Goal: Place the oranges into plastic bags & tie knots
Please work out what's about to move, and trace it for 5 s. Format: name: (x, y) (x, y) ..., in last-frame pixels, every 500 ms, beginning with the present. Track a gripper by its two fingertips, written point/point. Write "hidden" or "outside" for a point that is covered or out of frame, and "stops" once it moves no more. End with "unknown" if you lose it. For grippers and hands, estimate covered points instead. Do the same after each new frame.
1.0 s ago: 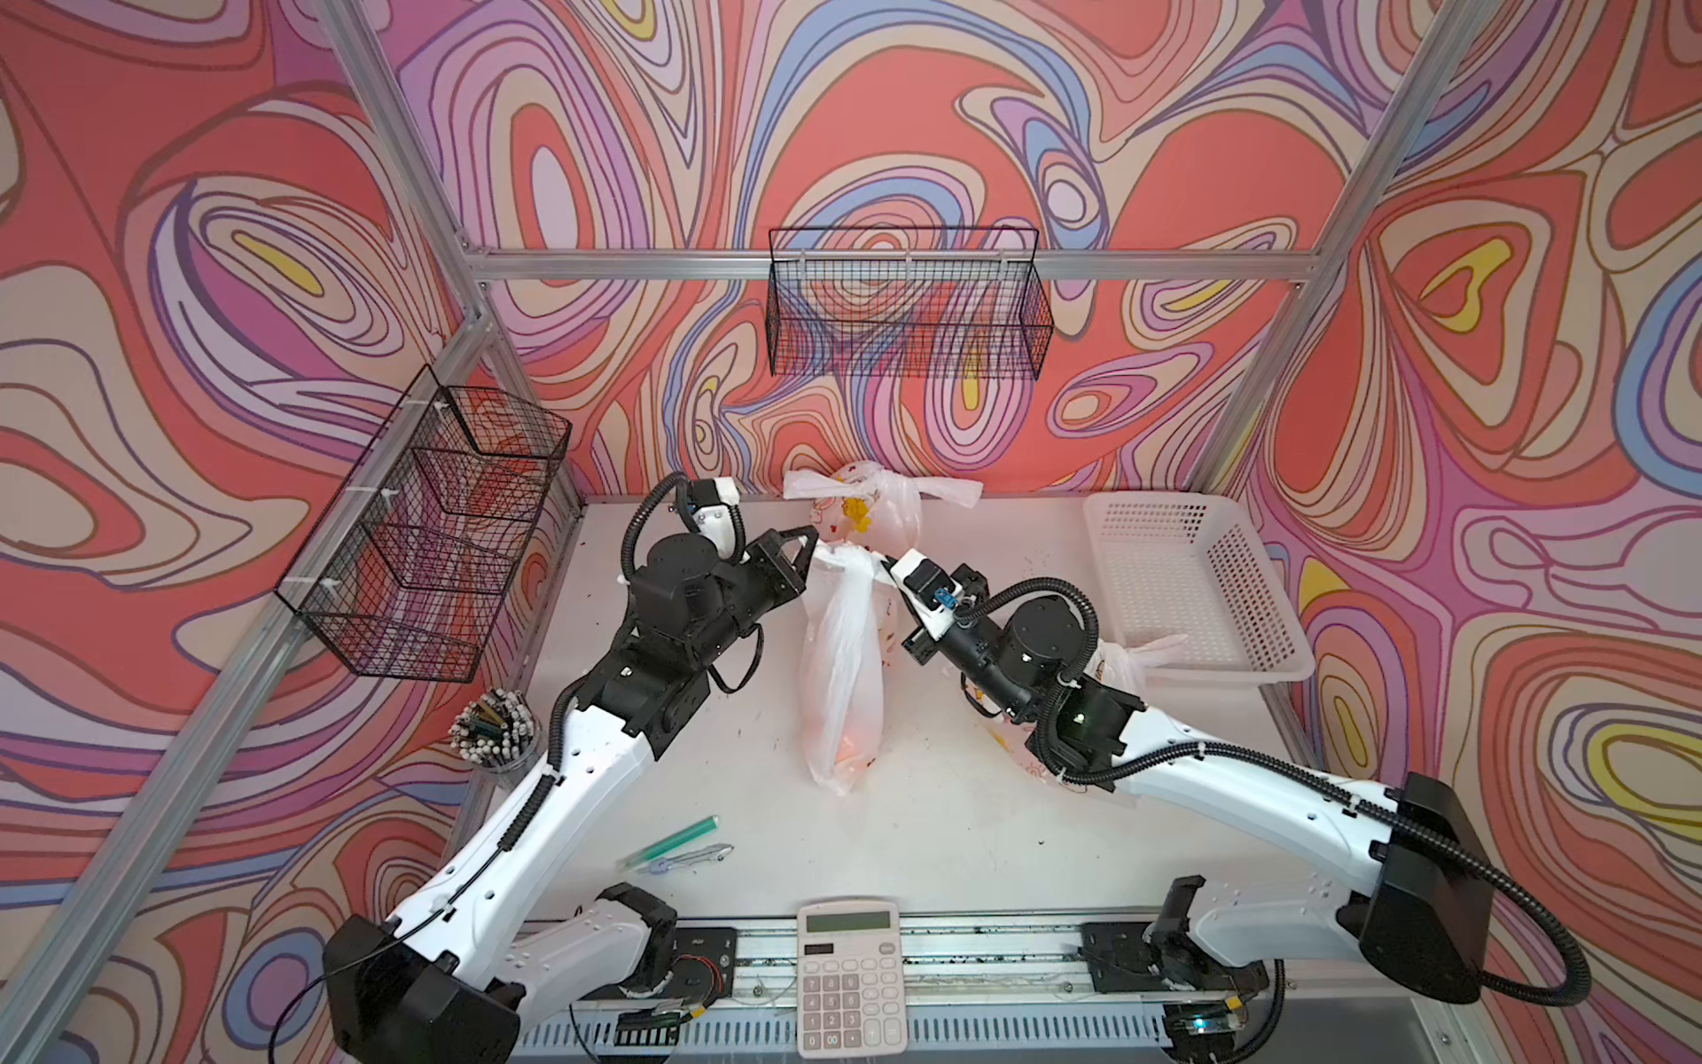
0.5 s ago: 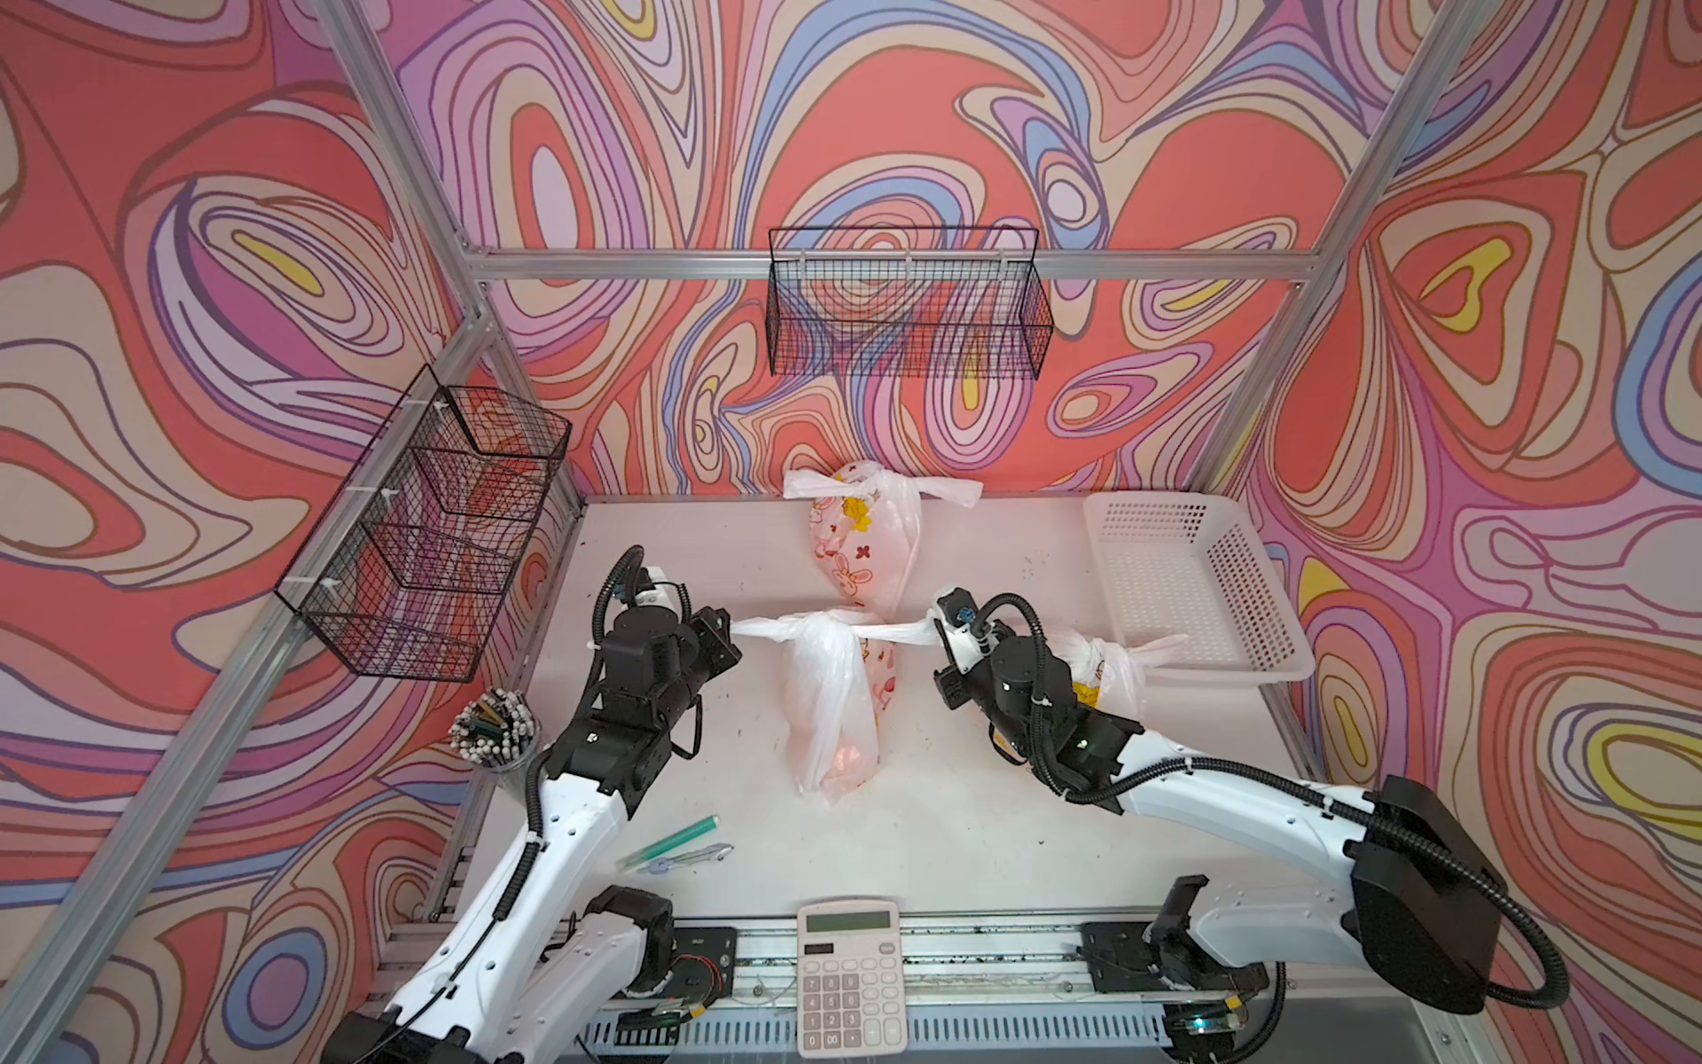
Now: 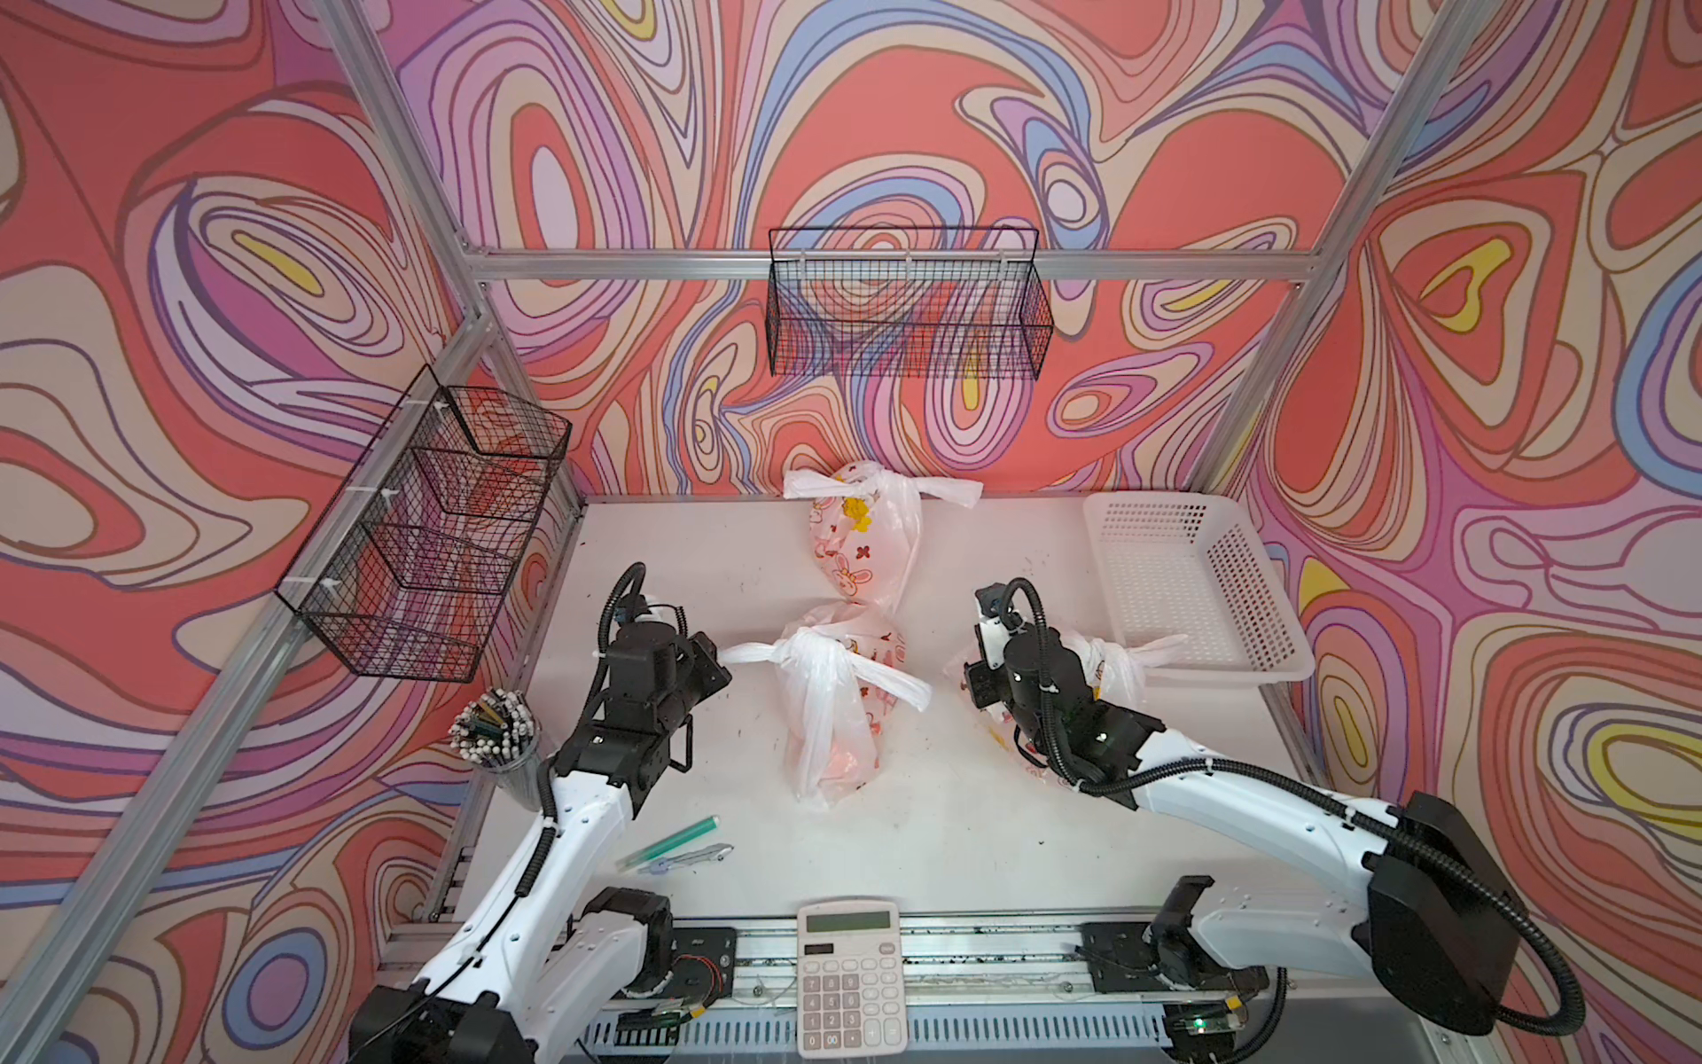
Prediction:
robot's left gripper: (712, 645)/(712, 645) (655, 604)/(717, 583) (634, 622)/(706, 606) (659, 630)/(727, 621) (654, 638)/(720, 629) (645, 655)/(709, 643) (661, 653)/(722, 648) (665, 660)/(727, 657) stops
robot's right gripper: (977, 629)/(977, 629) (978, 574)/(1038, 548) (1110, 570)/(1173, 577) (1114, 608)/(1173, 623) (1103, 602)/(1161, 609) (1071, 603)/(1131, 605) stops

